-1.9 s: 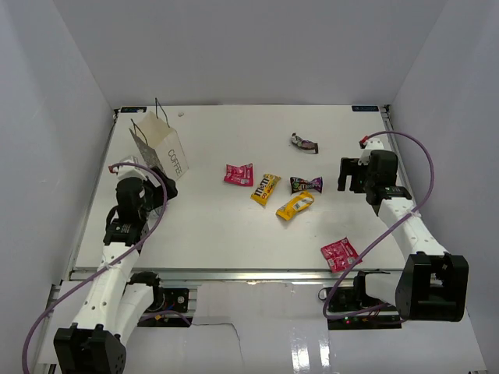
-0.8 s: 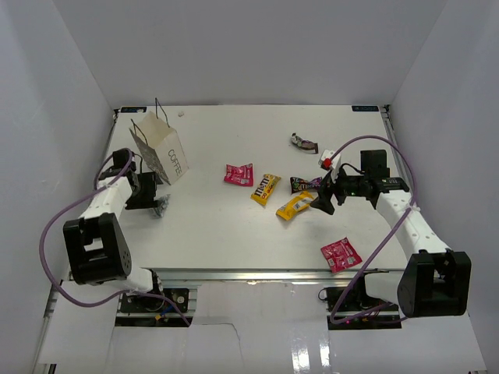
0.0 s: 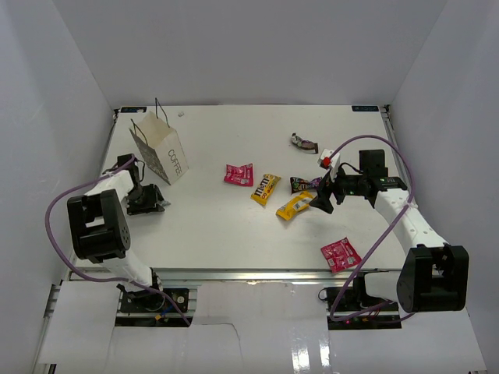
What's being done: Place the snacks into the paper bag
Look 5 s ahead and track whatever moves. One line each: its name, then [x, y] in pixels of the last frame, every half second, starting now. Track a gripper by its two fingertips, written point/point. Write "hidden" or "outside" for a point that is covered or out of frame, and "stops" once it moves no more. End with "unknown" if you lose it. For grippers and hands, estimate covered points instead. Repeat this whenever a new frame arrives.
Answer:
silver snack packet: [161, 205] [144, 190] [131, 137] [137, 104] [145, 112] hidden hidden hidden hidden hidden hidden
dark purple candy packet: [306, 185] [306, 185] [306, 185] [306, 185] [306, 185] [306, 185] [306, 185] [306, 184] [291, 178] [211, 142] [152, 133]
robot's left gripper: [162, 211]/[161, 201] [146, 200]/[147, 195] [121, 139]/[122, 135] [152, 115]/[154, 111] [150, 128]/[153, 124] [148, 135]/[156, 119] [155, 122]/[165, 107] [154, 118]/[168, 109] [150, 109]/[164, 103] [149, 103]/[161, 101] [143, 116]/[156, 117]
robot's right gripper: [310, 203]/[319, 183] [310, 203]/[319, 184] [309, 204]/[318, 185] [309, 204]/[319, 185] [309, 203]/[319, 184] [308, 203]/[318, 185] [299, 192]/[307, 173] [310, 194]/[312, 180] [298, 182]/[298, 179] [191, 147]/[192, 143] [146, 130]/[148, 126]

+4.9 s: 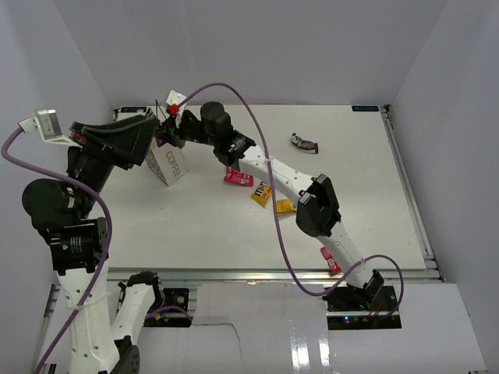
dark purple candy packet: [154, 136] [147, 128] [142, 124] hidden hidden hidden hidden hidden hidden hidden hidden
red snack packet: [239, 175] [239, 175] [239, 175] [239, 175] [239, 175] [239, 175] [239, 175] [240, 174] [241, 173] [234, 161] [192, 126]
robot's left gripper: [142, 113]/[155, 115] [145, 123]/[157, 123] [147, 128]/[159, 127] [148, 131]/[161, 130] [161, 137]/[170, 135] [235, 167]/[248, 157] [234, 187]/[247, 170] [233, 181]/[241, 164] [235, 176]/[236, 175] [227, 176]/[227, 176] [196, 137]/[196, 137]
robot's right gripper: [153, 132]/[154, 128] [142, 127]/[144, 123] [145, 129]/[150, 121] [144, 135]/[153, 119] [164, 140]/[171, 113] [286, 172]/[295, 155] [306, 196]/[318, 180] stops

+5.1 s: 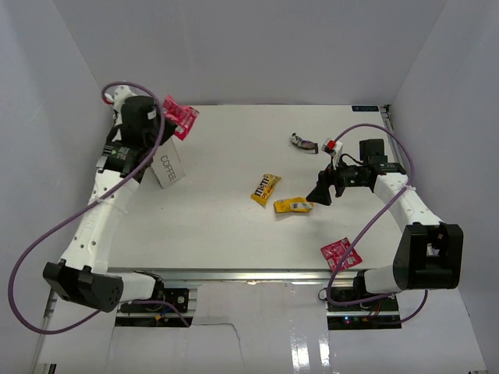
red snack packet: [179, 117] [162, 112] [150, 116] [141, 110] [135, 99] [137, 109] [144, 122] hidden hidden hidden hidden
yellow packet with white label: [294, 205] [294, 205] [294, 205] [294, 205] [294, 205] [294, 205] [294, 205] [294, 205] [294, 205] [292, 205] [273, 194]
robot's left gripper: [169, 121]/[169, 121] [137, 108]/[137, 107] [140, 118]/[140, 118] [130, 111]/[130, 111] [118, 101]/[118, 101] [126, 109]/[126, 109] [132, 128]/[133, 128] [129, 125]/[148, 117] [145, 104]/[168, 100] [169, 137]/[182, 127] [166, 130]/[178, 120]
robot's right gripper: [306, 198]/[317, 183] [306, 198]/[316, 184] [306, 199]/[316, 184] [306, 199]/[316, 185] [306, 199]/[316, 185] [306, 199]/[316, 185] [306, 199]/[316, 185] [304, 201]/[313, 188] [301, 207]/[300, 186] [295, 206]/[292, 192] [283, 205]/[282, 205]

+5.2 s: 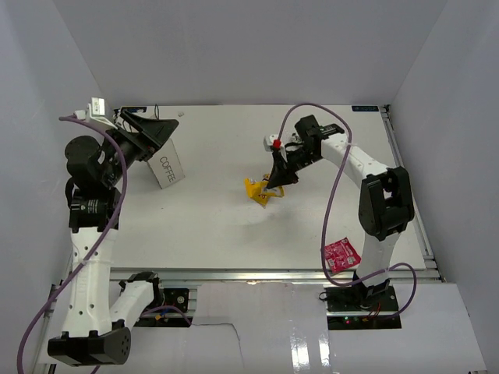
yellow packet with white label: [264, 189] [225, 166] [212, 150] [217, 154] [218, 158] [203, 150] [156, 122] [144, 125] [149, 139] [150, 149] hidden
robot's left gripper: [164, 130]/[176, 120] [193, 156]/[201, 142] [212, 157]/[220, 145] [204, 154]/[215, 143] [209, 148]/[215, 142] [204, 139]/[207, 136] [134, 105]/[139, 102] [134, 109]/[138, 107] [131, 114]/[152, 106] [147, 122]/[166, 114] [169, 149]/[181, 139]
robot's right gripper: [266, 187]/[266, 187] [224, 156]/[224, 155] [213, 149]/[214, 149] [220, 154]/[221, 153] [220, 156]/[220, 155] [222, 157]/[225, 146] [277, 153]/[283, 140] [295, 167]/[303, 154] [291, 181]/[304, 171] [255, 179]/[276, 180] [252, 191]/[274, 193]

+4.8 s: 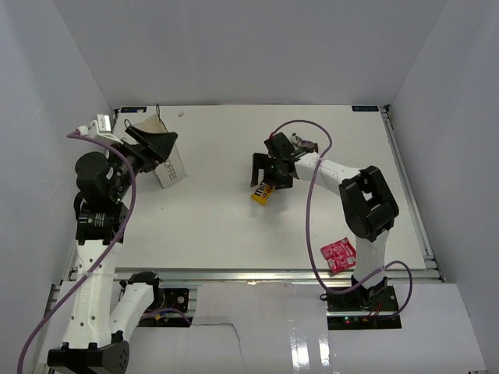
yellow M&M's packet: [266, 189] [265, 189] [266, 191] [268, 193] [268, 196] [264, 197] [202, 145] [140, 115] [142, 119] hidden hidden
robot's left gripper: [159, 141]/[175, 132] [175, 154]/[186, 143] [208, 164]/[220, 154] [234, 183]/[248, 172] [256, 195]/[271, 186] [265, 190]/[269, 188] [224, 149]/[227, 148] [127, 104]/[131, 102] [137, 109]/[141, 106] [137, 114]/[154, 104] [149, 111]/[167, 105]
robot's right gripper: [252, 185]/[276, 187] [256, 193]/[275, 194] [264, 192]/[270, 192] [273, 205]/[275, 203] [265, 206]/[266, 202] [263, 208]/[264, 201] [272, 199]/[275, 177] [284, 196]/[288, 175] [292, 193]/[298, 172] [315, 230]/[305, 206] [346, 262]/[328, 241]

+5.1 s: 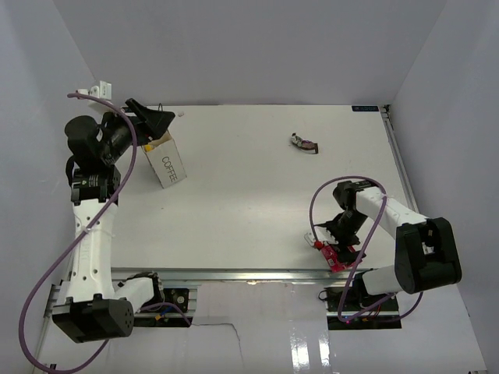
red snack packet: [341, 255] [339, 253] [329, 239] [295, 202] [285, 188] [283, 186] [263, 173] [213, 141] [153, 108] [153, 120] [155, 129]
robot's left gripper: [155, 117]/[172, 113] [177, 136]/[189, 132] [219, 146]/[229, 144] [253, 177]/[266, 173] [268, 185]/[282, 181] [276, 186]/[281, 184] [276, 186]/[277, 186] [239, 166]/[241, 166] [150, 108]/[152, 107] [146, 113]/[148, 112] [150, 124]/[152, 124]
robot's right gripper: [346, 266]/[329, 244] [338, 256]/[328, 233] [327, 240]/[327, 237] [291, 197]/[291, 196] [281, 183]/[281, 182] [279, 184]/[279, 183] [278, 186]/[280, 181] [295, 163]/[301, 146] [301, 172]/[311, 158] [304, 173]/[314, 160] [305, 170]/[315, 156]

